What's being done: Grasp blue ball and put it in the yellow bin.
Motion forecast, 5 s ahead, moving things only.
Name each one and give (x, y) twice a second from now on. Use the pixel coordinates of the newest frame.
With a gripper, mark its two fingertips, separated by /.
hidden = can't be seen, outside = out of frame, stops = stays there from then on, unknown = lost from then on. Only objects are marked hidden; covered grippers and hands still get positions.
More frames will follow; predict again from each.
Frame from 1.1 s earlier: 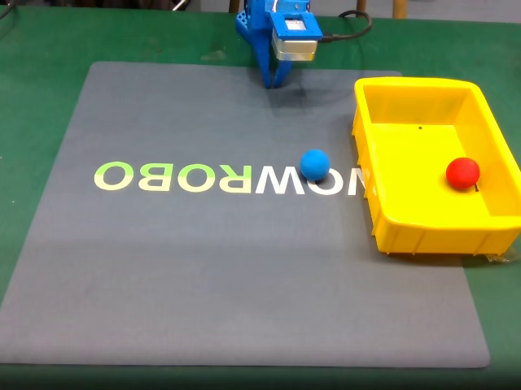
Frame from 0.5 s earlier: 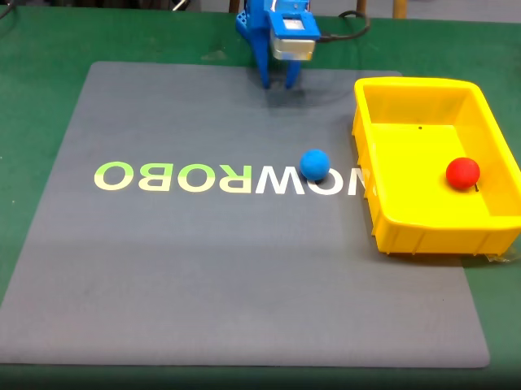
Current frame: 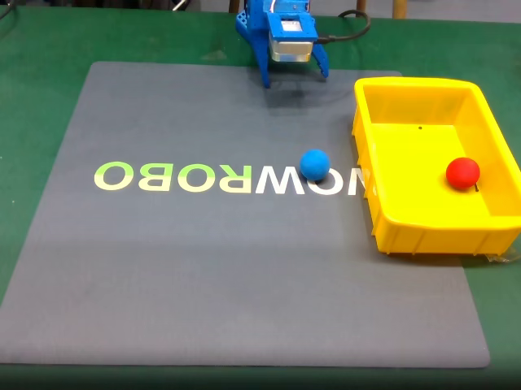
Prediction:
blue ball: (314, 165) (314, 165) (314, 165) (314, 165) (314, 165) (314, 165) (314, 166) (331, 139) (348, 112) (375, 117) (405, 130)
blue gripper: (267, 87)/(326, 77) (269, 83)/(332, 71) (269, 108)/(334, 98) (270, 139)/(337, 130) (279, 166)/(344, 156) (289, 184)/(347, 175) (300, 185)/(326, 184) (320, 159)/(345, 157) (339, 134)/(365, 131) (377, 119)/(409, 111) (420, 108)/(459, 93)

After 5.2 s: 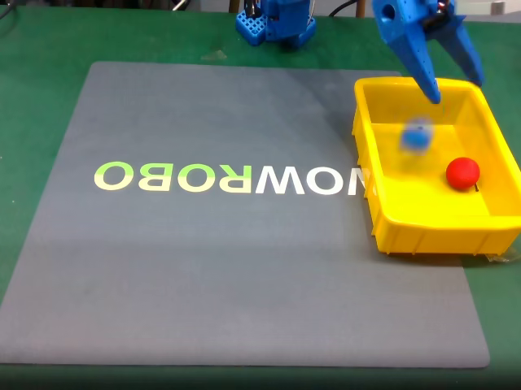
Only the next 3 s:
blue ball: (417, 136) (426, 153) (431, 160) stops
blue gripper: (437, 103)/(479, 85) (420, 96)/(467, 76) (358, 87)/(390, 75) (282, 83)/(290, 81) (266, 90)/(274, 90) (260, 87)/(268, 87) (260, 87)/(268, 87)

